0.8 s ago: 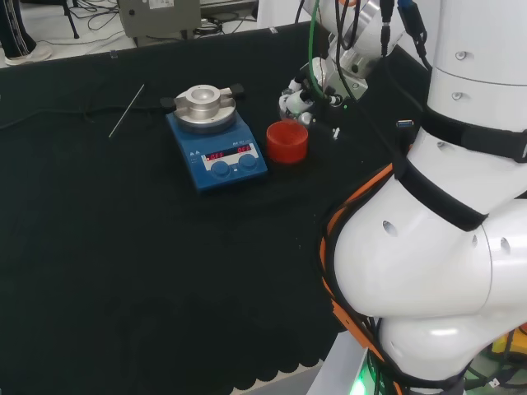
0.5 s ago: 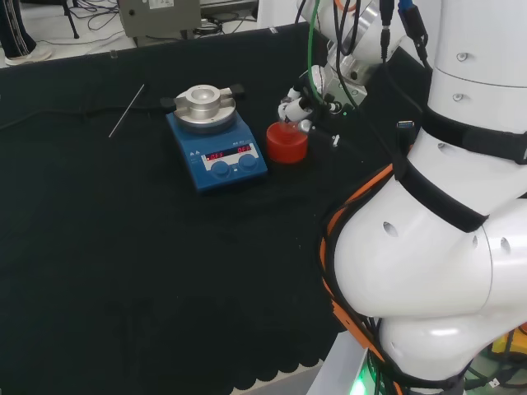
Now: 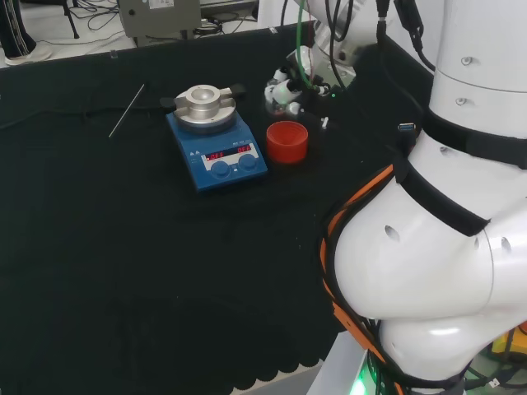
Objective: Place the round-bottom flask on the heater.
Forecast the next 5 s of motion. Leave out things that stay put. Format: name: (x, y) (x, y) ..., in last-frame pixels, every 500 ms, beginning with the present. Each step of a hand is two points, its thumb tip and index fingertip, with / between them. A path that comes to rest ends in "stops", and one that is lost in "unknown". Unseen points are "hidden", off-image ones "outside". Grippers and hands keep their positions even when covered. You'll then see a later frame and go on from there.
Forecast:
clear glass round-bottom flask: (273, 101) (242, 100) (224, 99) (205, 97) (187, 95) (178, 76) (178, 79) (190, 73) (198, 75) (200, 78) (201, 80)
five-fingered robot hand: (278, 95)/(268, 92) (247, 94)/(237, 90) (229, 91)/(219, 87) (212, 89)/(201, 85) (194, 86)/(184, 82) (183, 67)/(172, 63) (182, 70)/(171, 67) (193, 64)/(182, 60) (201, 65)/(191, 62) (203, 68)/(194, 66) (204, 70)/(195, 67)

